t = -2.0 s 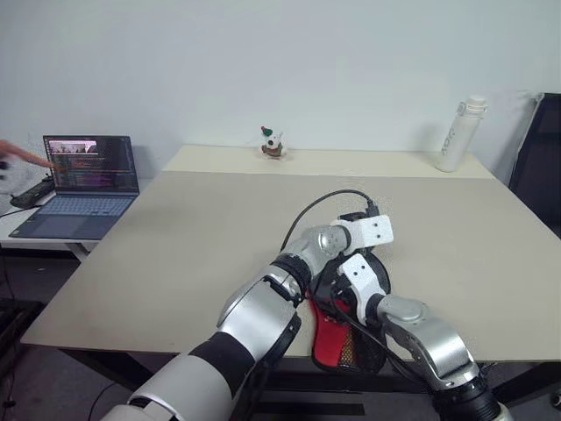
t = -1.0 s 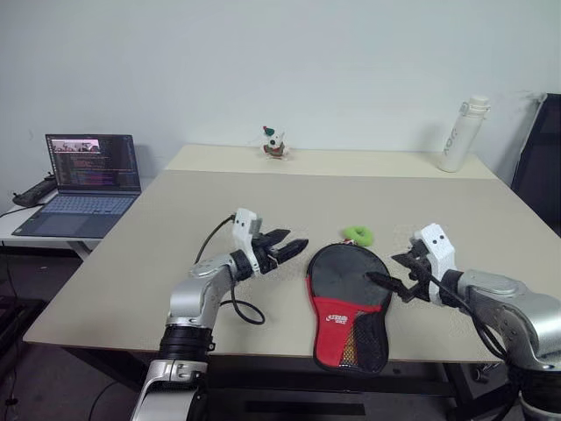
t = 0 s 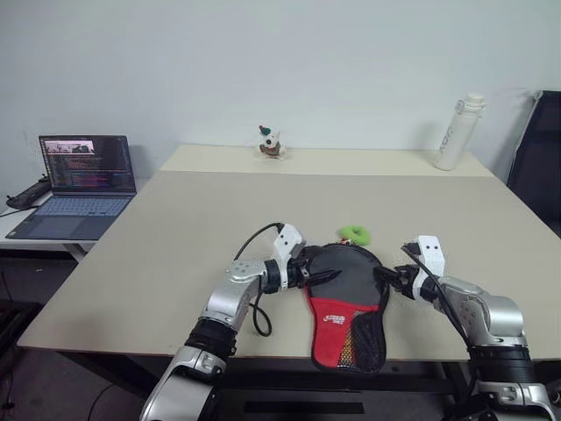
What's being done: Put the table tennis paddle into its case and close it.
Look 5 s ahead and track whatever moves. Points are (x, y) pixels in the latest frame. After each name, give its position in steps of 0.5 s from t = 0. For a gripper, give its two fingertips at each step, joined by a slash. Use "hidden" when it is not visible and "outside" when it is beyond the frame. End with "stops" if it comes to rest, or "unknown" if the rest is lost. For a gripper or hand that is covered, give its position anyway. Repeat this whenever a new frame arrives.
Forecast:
black and red paddle case: (347, 304) (343, 303) (337, 302) (341, 302) (343, 301) (344, 301) (346, 302) (347, 303) (353, 305) (359, 306) (359, 308)
green plush ring zipper pull: (354, 235) (348, 234) (343, 233) (347, 233) (349, 233) (353, 229) (357, 223) (362, 217) (392, 254) (422, 298) (417, 324)
left gripper: (324, 248)/(342, 271) (321, 251)/(337, 273) (320, 251)/(337, 273) (319, 254)/(335, 275) (316, 257)/(333, 276) (323, 259)/(339, 279) (332, 261)/(347, 282) (340, 263)/(354, 285) (345, 263)/(360, 285) (350, 262)/(365, 285) (350, 262)/(365, 285)
right gripper: (378, 268)/(374, 274) (372, 264)/(372, 270) (365, 261)/(366, 268) (370, 229)/(349, 232) (345, 232)/(340, 238) (348, 227)/(343, 233) (353, 221)/(348, 226) (359, 215)/(353, 220) (390, 252)/(386, 257) (419, 295)/(416, 299) (417, 315)/(411, 327)

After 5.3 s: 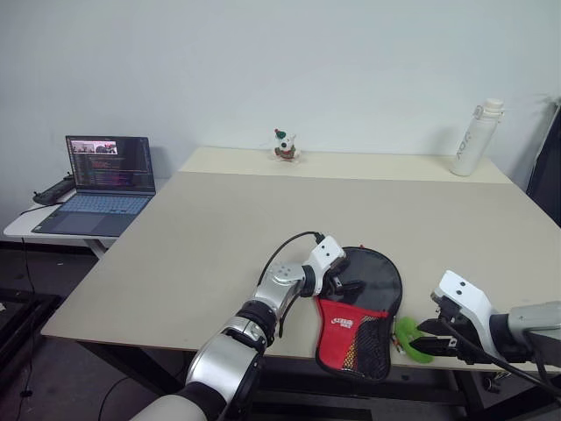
black and red paddle case: (359, 310) (349, 307) (343, 304) (337, 301) (332, 298) (332, 297) (337, 297) (341, 297) (343, 298) (346, 299) (350, 300)
green plush ring zipper pull: (414, 339) (408, 336) (404, 333) (398, 329) (393, 326) (392, 325) (395, 326) (398, 328) (402, 328) (412, 331) (418, 354)
left gripper: (351, 261)/(366, 284) (326, 251)/(337, 275) (294, 263)/(301, 288) (289, 269)/(297, 294) (284, 276)/(293, 301) (289, 277)/(298, 303) (308, 276)/(316, 301) (327, 274)/(333, 299) (334, 275)/(339, 300) (337, 275)/(341, 301) (339, 276)/(344, 302)
right gripper: (416, 327)/(408, 344) (403, 278)/(394, 286) (383, 251)/(376, 256) (366, 246)/(363, 252) (350, 240)/(350, 247) (353, 247)/(352, 257) (378, 266)/(368, 282) (403, 286)/(383, 308) (409, 302)/(393, 320) (414, 316)/(406, 326) (418, 339)/(413, 349)

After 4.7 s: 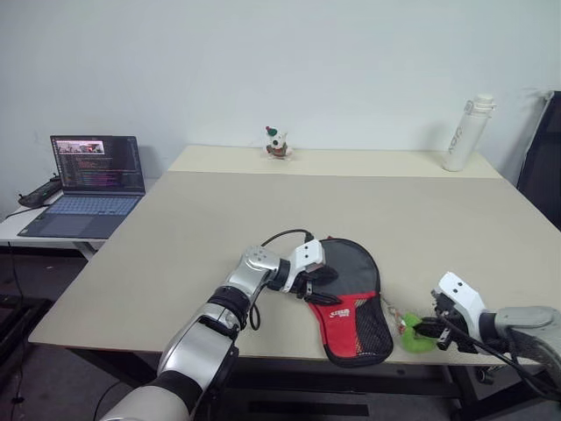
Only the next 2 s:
green plush ring zipper pull: (418, 333) (417, 368) (400, 370) (384, 372) (373, 388)
right gripper: (417, 321)/(413, 328) (418, 351)/(414, 362) (402, 356)/(401, 380) (385, 361)/(388, 398) (373, 344)/(377, 382)

